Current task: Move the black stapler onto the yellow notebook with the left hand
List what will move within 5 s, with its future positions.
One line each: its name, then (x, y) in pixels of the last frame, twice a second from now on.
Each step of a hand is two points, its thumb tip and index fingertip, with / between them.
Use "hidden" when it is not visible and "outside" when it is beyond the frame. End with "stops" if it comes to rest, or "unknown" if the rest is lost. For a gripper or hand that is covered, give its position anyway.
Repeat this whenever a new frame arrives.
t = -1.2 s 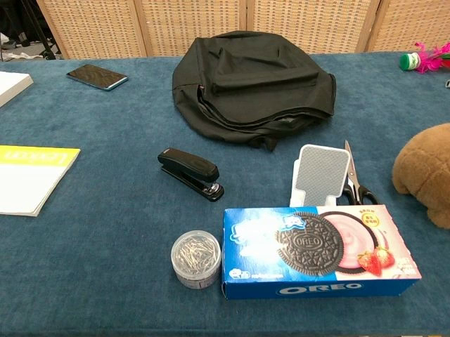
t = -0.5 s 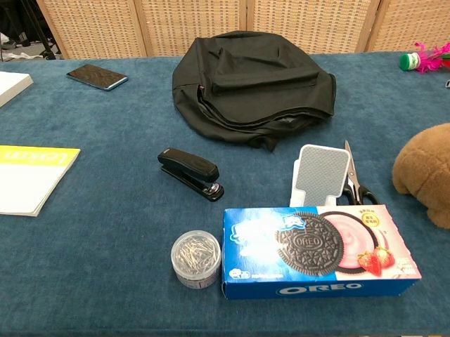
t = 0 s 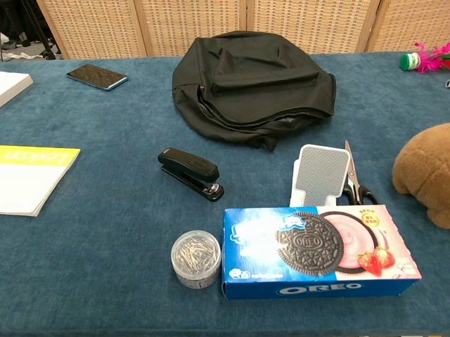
black stapler: (191, 173) (191, 173) (191, 173) (191, 173) (191, 173) (191, 173) (189, 173) (182, 165) (146, 139) (66, 120) (13, 142)
left robot hand: outside outside (33, 161)/(74, 60) (111, 151)/(165, 75) (147, 174)/(198, 116) (172, 184)/(209, 147) (181, 181)/(203, 161) (179, 170)/(195, 154) (143, 145)/(158, 129) (64, 127)/(80, 112) outside

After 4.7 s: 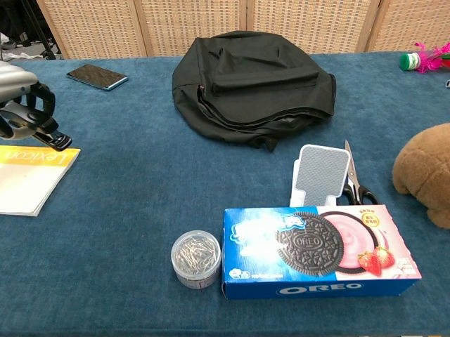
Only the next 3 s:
black stapler: (34, 124) (0, 154) (0, 174) (0, 178) stops
left robot hand: (30, 131)/(47, 116) outside outside (0, 167)/(13, 112) (0, 163)/(17, 101) outside outside

